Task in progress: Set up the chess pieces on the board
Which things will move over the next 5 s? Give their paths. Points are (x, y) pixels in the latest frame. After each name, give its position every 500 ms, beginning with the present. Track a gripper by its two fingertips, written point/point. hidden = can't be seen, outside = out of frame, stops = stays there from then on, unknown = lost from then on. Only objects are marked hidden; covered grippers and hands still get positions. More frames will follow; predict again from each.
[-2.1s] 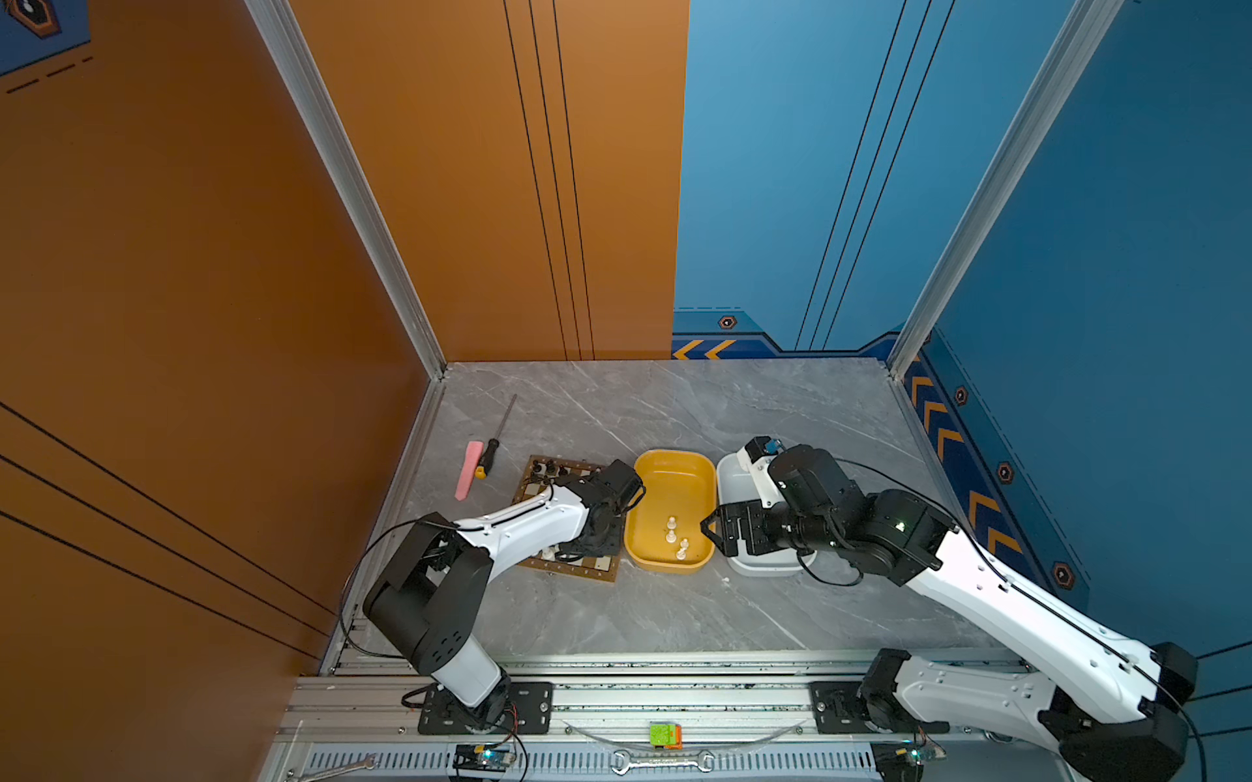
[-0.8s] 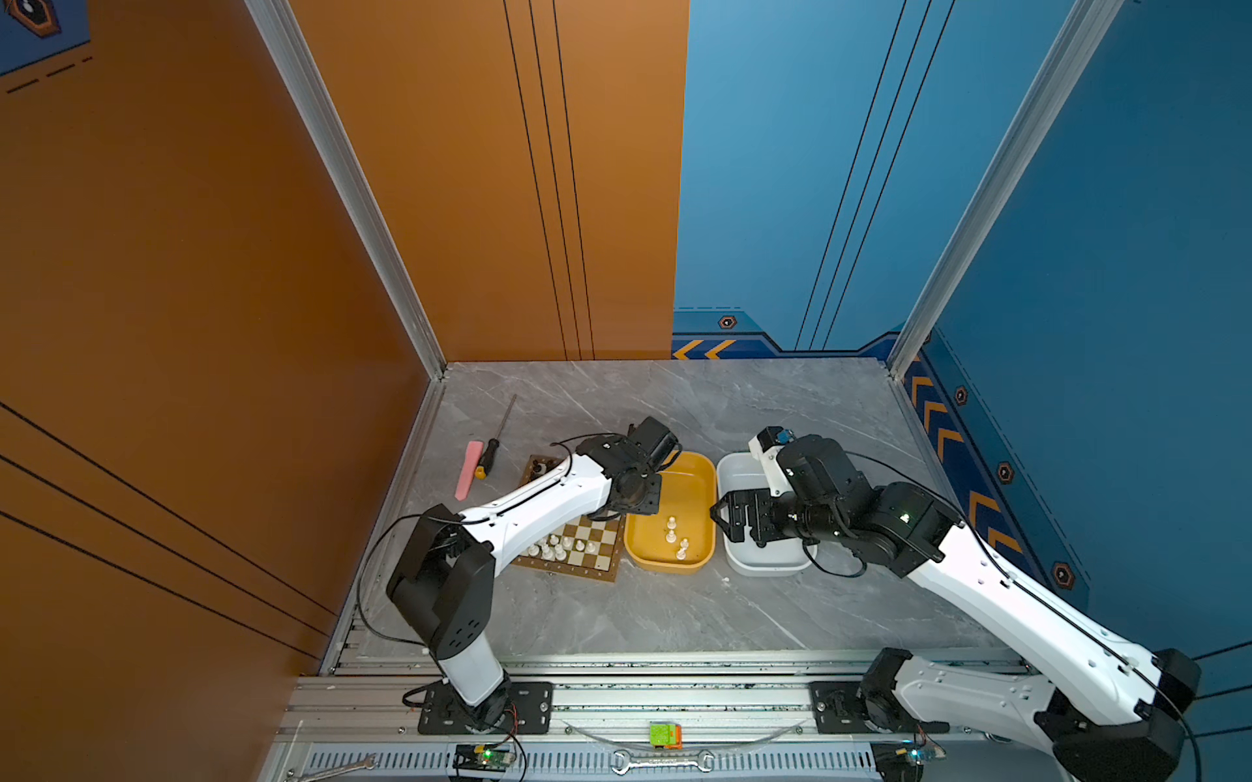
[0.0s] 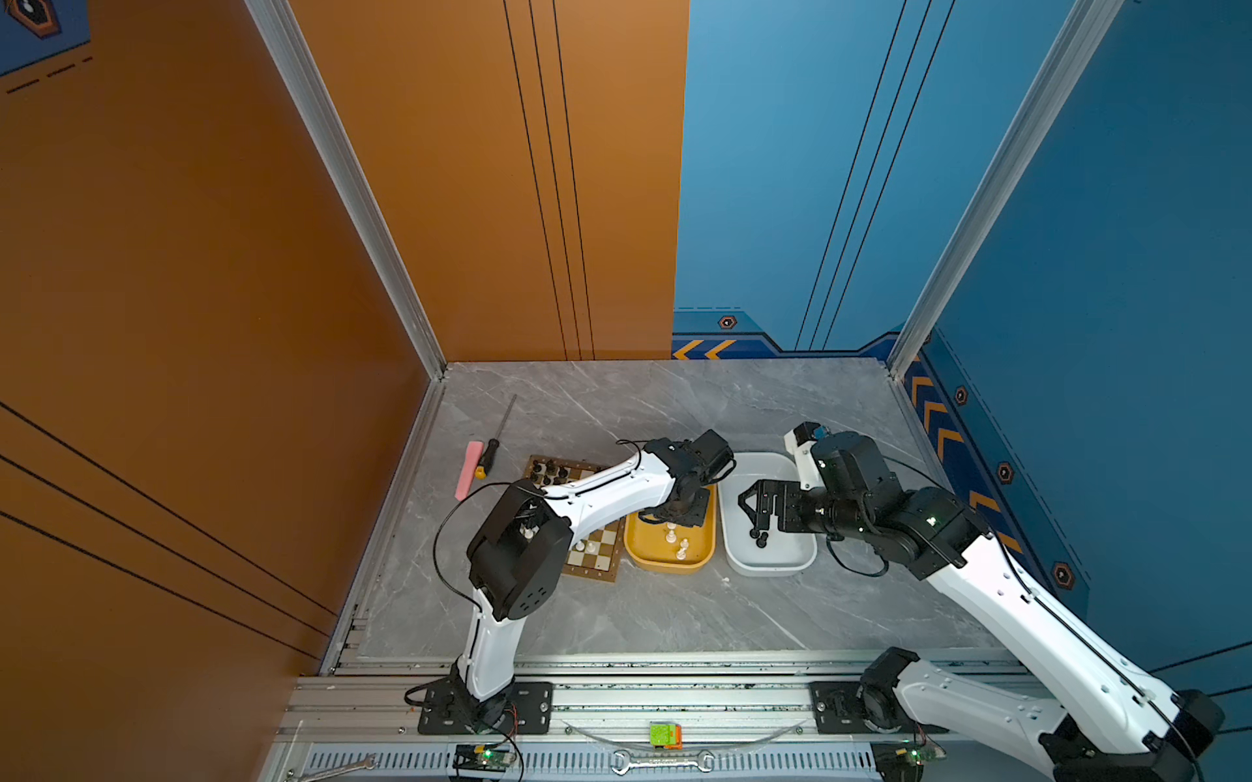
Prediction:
robot's left gripper: (672, 513)/(685, 516) (666, 528)/(678, 531) (668, 530)/(678, 532) (667, 536)/(676, 538) (670, 536)/(674, 537) (670, 523)/(673, 524) (617, 534)/(622, 534) (574, 568)/(578, 569) (571, 559)/(575, 559) (572, 558)/(577, 558) (573, 556)/(585, 556)
robot's right gripper: (740, 500)/(789, 503) (742, 499)/(789, 503) (745, 501)/(792, 505) (749, 503)/(796, 507) (750, 504)/(798, 508) (749, 506)/(797, 510) (732, 510)/(779, 512) (710, 515)/(757, 512) stops

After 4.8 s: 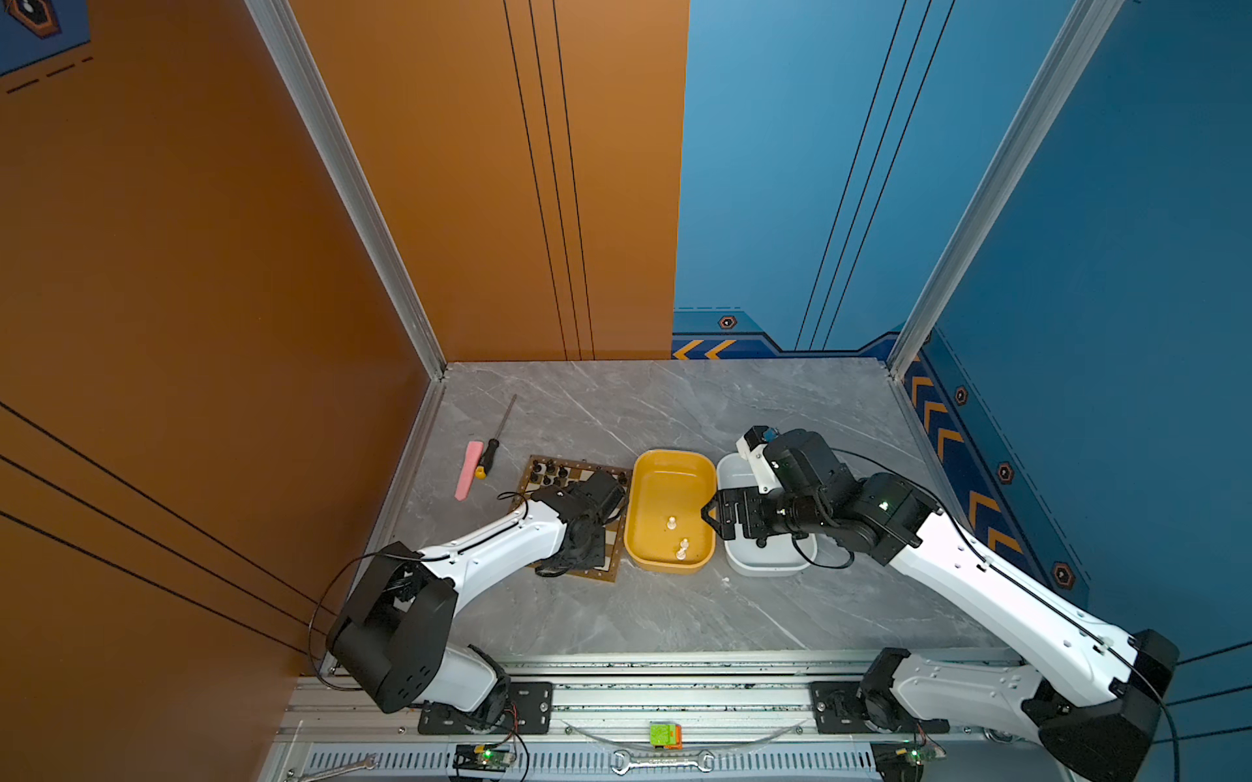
robot's left gripper: (571, 559)/(581, 559) (573, 547)/(587, 547) (603, 508)/(617, 509) (650, 512)/(664, 515) (666, 514)/(680, 517) (669, 521)/(679, 524) (673, 520)/(677, 521) (635, 517)/(639, 518) (591, 564)/(595, 565) stops
robot's right gripper: (703, 514)/(751, 508) (702, 513)/(750, 509) (703, 509)/(751, 505) (726, 493)/(775, 495) (740, 486)/(790, 492) (747, 488)/(796, 495) (752, 489)/(800, 496) (741, 498)/(789, 502) (724, 512)/(770, 511) stops

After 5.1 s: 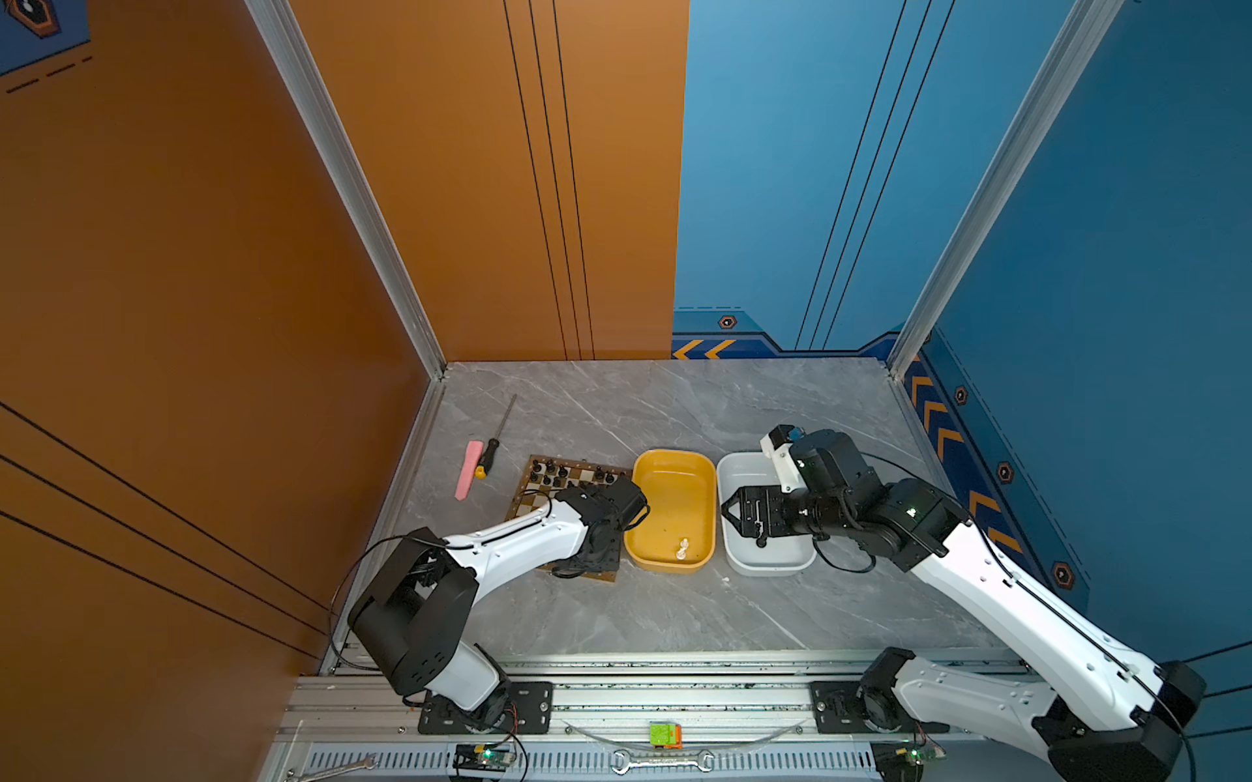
robot's left gripper: (586, 560)/(590, 560) (587, 557)/(593, 558) (587, 558)/(594, 558) (594, 557)/(600, 557) (598, 559)/(606, 560) (599, 560)/(608, 561) (597, 562)/(610, 563) (600, 561)/(615, 563) (601, 562)/(616, 563) (596, 561)/(616, 563) (591, 544)/(615, 546)

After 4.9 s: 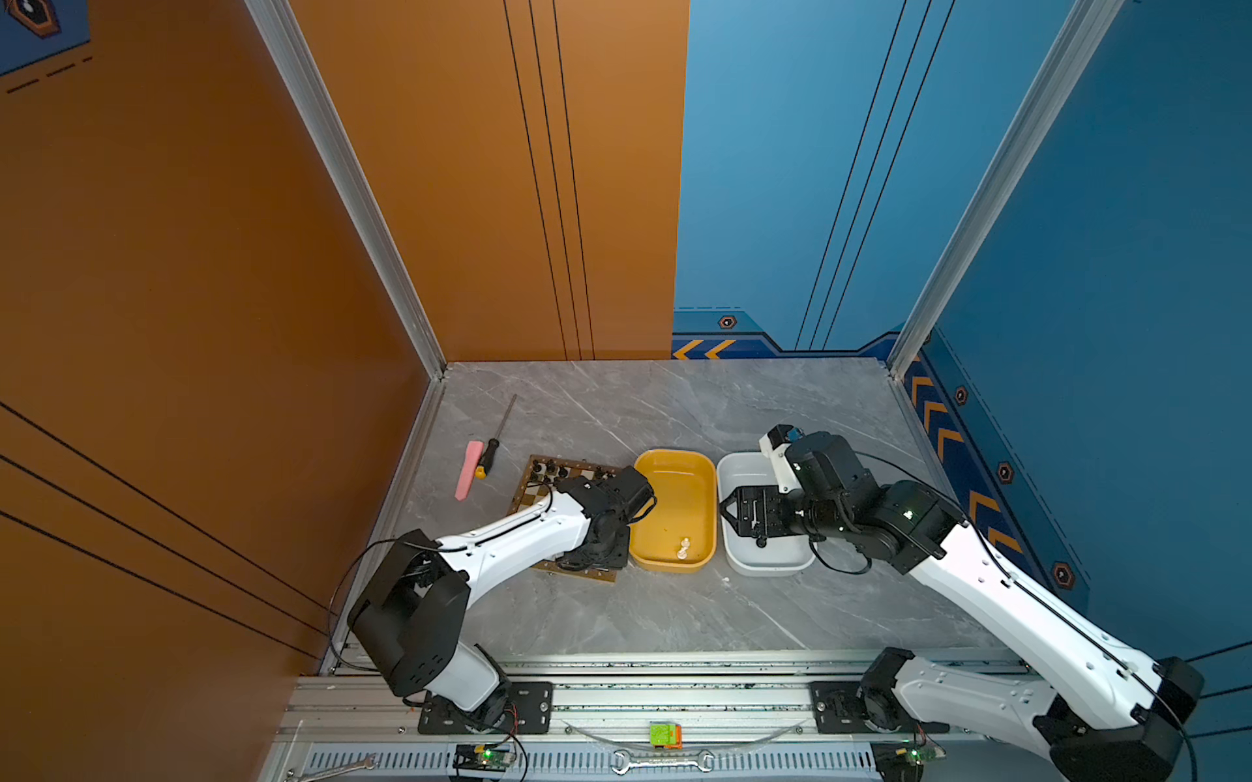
robot's left gripper: (587, 557)/(610, 559) (640, 499)/(662, 502) (668, 527)/(687, 534) (674, 535)/(691, 541) (677, 540)/(689, 544) (684, 539)/(689, 541) (682, 539)/(692, 542) (686, 540)/(688, 541) (669, 515)/(671, 516) (618, 531)/(621, 531) (591, 547)/(594, 547)
robot's right gripper: (721, 509)/(770, 506) (733, 491)/(781, 494) (746, 486)/(795, 492) (755, 485)/(803, 493) (761, 487)/(810, 495) (763, 486)/(812, 495) (764, 486)/(813, 495) (763, 489)/(812, 498) (758, 491)/(806, 500) (734, 496)/(781, 499) (719, 498)/(766, 498)

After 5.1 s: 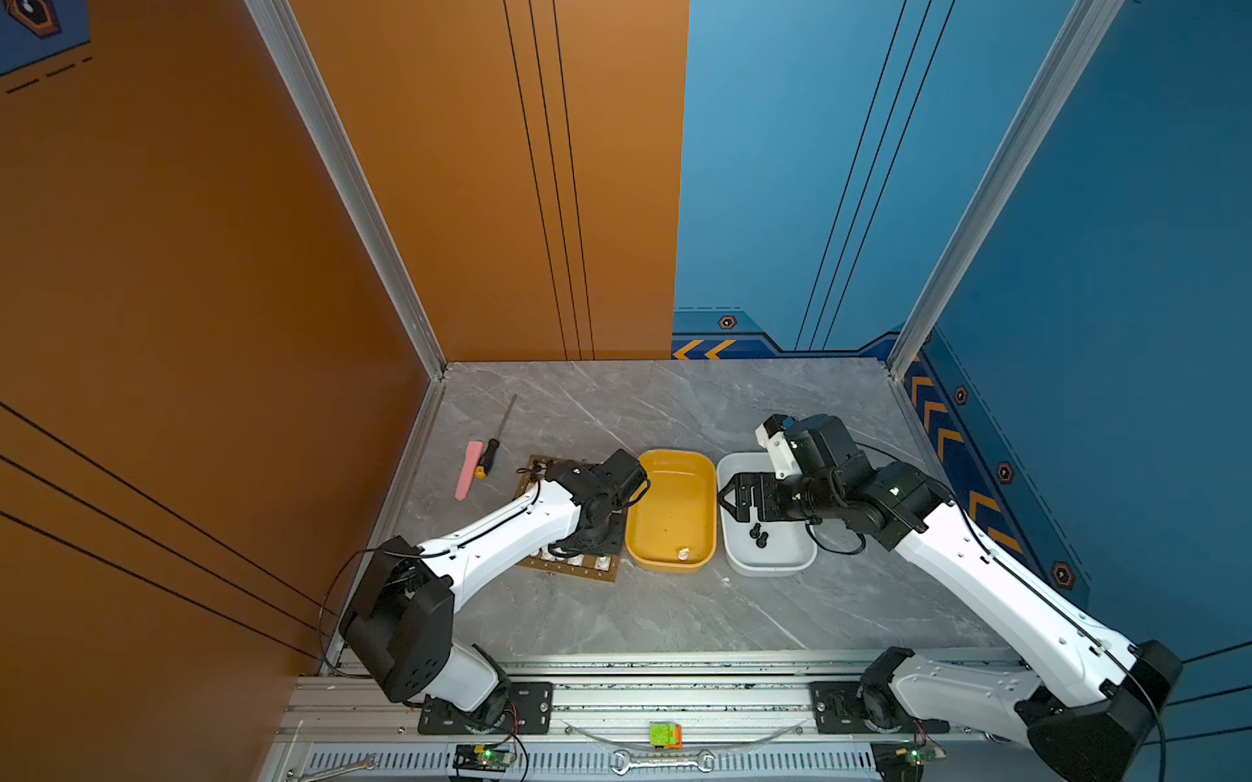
robot's left gripper: (592, 545)/(595, 546) (603, 545)/(605, 545) (606, 544)/(609, 544) (605, 544)/(614, 545) (606, 534)/(621, 536) (594, 497)/(614, 499) (625, 483)/(644, 485) (658, 501)/(676, 508) (671, 529)/(687, 538) (673, 535)/(689, 544) (677, 545)/(692, 555)
robot's right gripper: (719, 498)/(766, 498) (721, 496)/(769, 496) (726, 491)/(774, 493) (727, 490)/(775, 492) (727, 487)/(775, 489) (725, 475)/(773, 478) (719, 449)/(765, 456) (724, 451)/(770, 458) (747, 448)/(794, 457) (754, 453)/(802, 463) (766, 460)/(815, 470)

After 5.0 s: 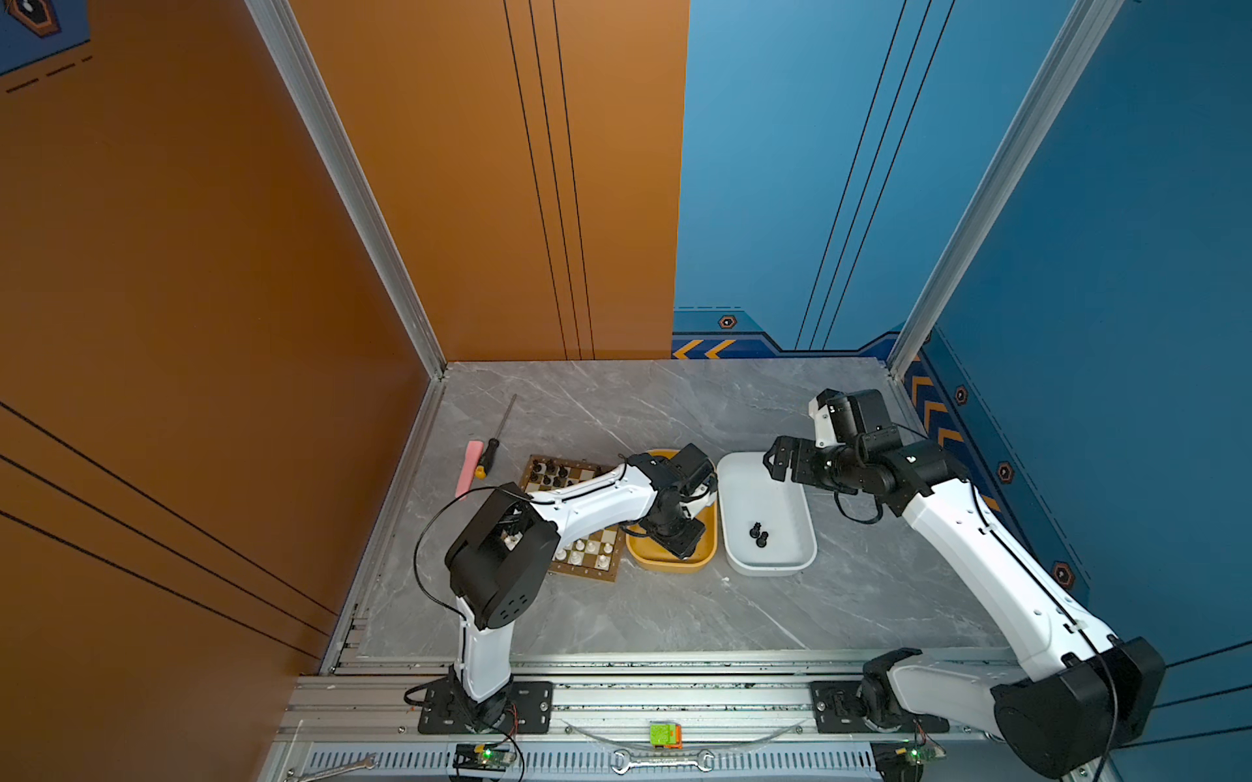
robot's left gripper: (677, 544)/(692, 555) (680, 548)/(691, 556) (686, 544)/(688, 545) (670, 509)/(672, 511) (616, 519)/(619, 520) (588, 563)/(590, 564) stops
robot's right gripper: (765, 460)/(814, 470) (780, 464)/(831, 476) (786, 463)/(837, 477) (781, 464)/(831, 477) (750, 457)/(797, 465) (736, 457)/(782, 463) stops

